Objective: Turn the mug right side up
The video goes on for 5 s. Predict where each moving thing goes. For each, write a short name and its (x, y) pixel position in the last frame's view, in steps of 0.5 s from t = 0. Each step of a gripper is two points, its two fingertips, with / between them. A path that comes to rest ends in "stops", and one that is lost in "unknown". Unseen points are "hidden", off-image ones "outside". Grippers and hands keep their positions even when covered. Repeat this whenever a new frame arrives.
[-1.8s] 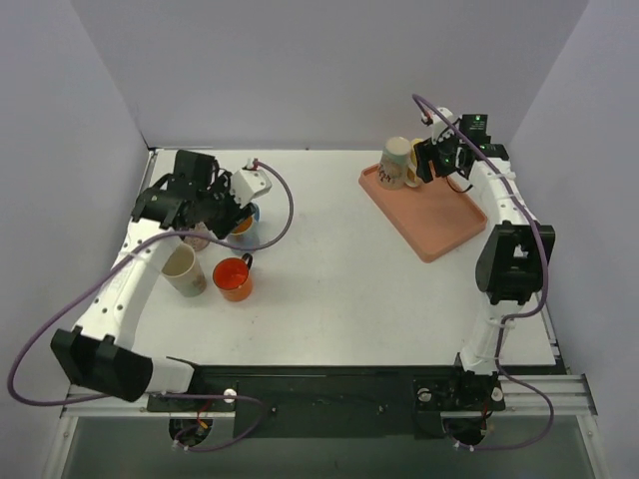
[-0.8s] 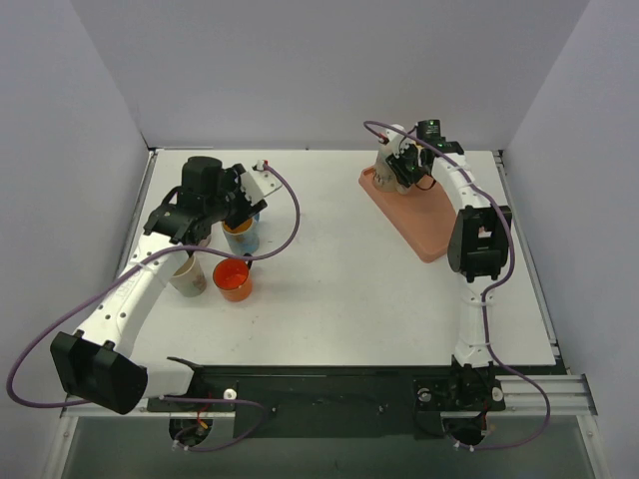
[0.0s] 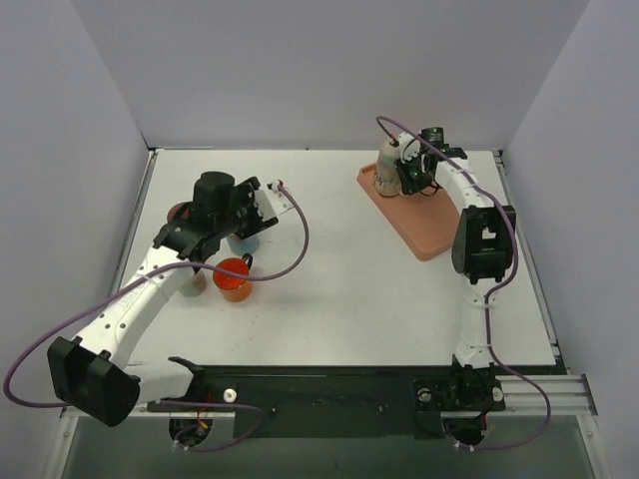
tall cream patterned mug: (389, 168) (394, 189) (390, 197) (369, 199) (362, 193) (358, 190) (352, 196) (349, 200) (346, 206) (323, 218) (294, 225)
robot's left gripper: (252, 196)/(262, 216) (289, 211)/(294, 234) (326, 215)/(334, 241) (327, 203)/(340, 224) (327, 195)/(330, 198) (324, 192)/(326, 194) (317, 208)/(318, 209) (317, 207)/(321, 213) (328, 201)/(328, 201) (308, 214)/(309, 215) (280, 218)/(281, 219)
robot's right gripper: (404, 191)/(408, 189) (409, 198)/(414, 198) (399, 205)/(403, 208) (373, 207)/(376, 210) (365, 205)/(368, 208) (361, 208)/(364, 211) (357, 212)/(360, 215) (355, 214)/(358, 217) (353, 215)/(356, 218) (373, 204)/(400, 219) (388, 217)/(419, 229)

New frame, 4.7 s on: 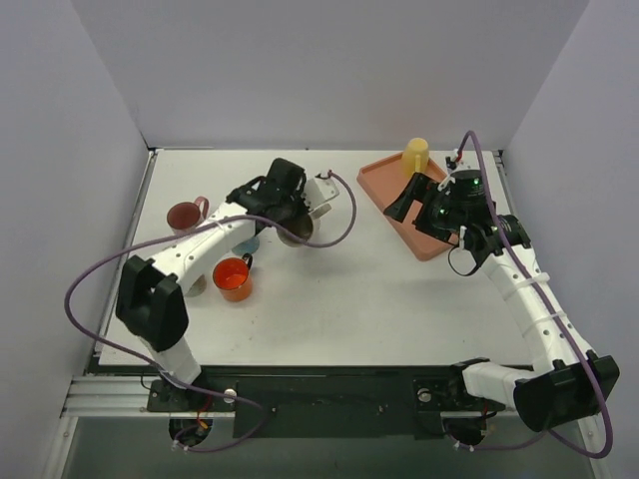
yellow mug: (416, 158) (416, 158) (416, 158) hidden hidden (412, 164) (417, 158) (368, 168) (334, 192) (320, 205) (315, 245)
robot's left gripper: (289, 214)/(290, 215) (278, 220)/(279, 221) (267, 204)/(284, 214) (252, 190)/(270, 204) (251, 179)/(269, 195) (251, 178)/(269, 193) (268, 194)/(279, 218) (296, 185)/(307, 205) (291, 177)/(301, 192) (301, 193)/(301, 193) (307, 231)/(307, 232)
robot's right gripper: (385, 212)/(415, 225) (390, 218)/(423, 229) (403, 203)/(440, 204) (404, 182)/(433, 178) (406, 177)/(424, 175) (417, 168)/(420, 168) (419, 165)/(423, 167) (366, 184)/(369, 185) (332, 214)/(335, 215) (323, 216)/(326, 217) (361, 213)/(391, 218)

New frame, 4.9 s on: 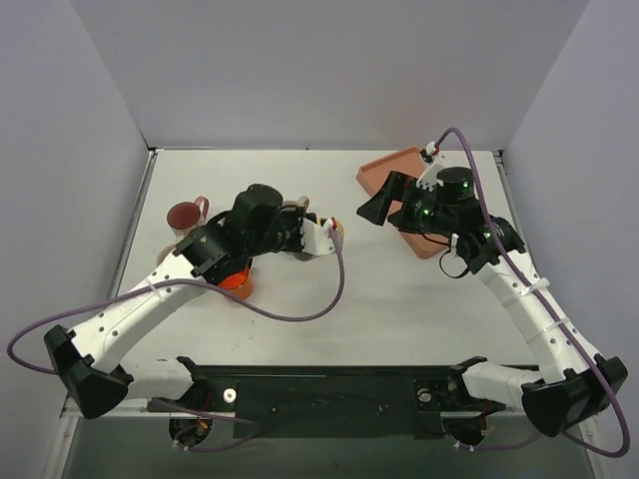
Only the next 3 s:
yellow mug: (319, 238) (288, 289) (287, 282) stops
robot's left gripper: (307, 222)/(307, 224) (274, 281)/(274, 282) (273, 276)/(273, 277) (263, 246)/(276, 258) (166, 235)/(197, 239) (170, 262)/(202, 260) (175, 262)/(207, 260)
robot's right gripper: (358, 211)/(387, 217) (369, 218)/(402, 221) (380, 220)/(415, 222) (387, 225)/(423, 227) (446, 253)/(488, 266) (460, 260)/(499, 280) (457, 269)/(494, 289)

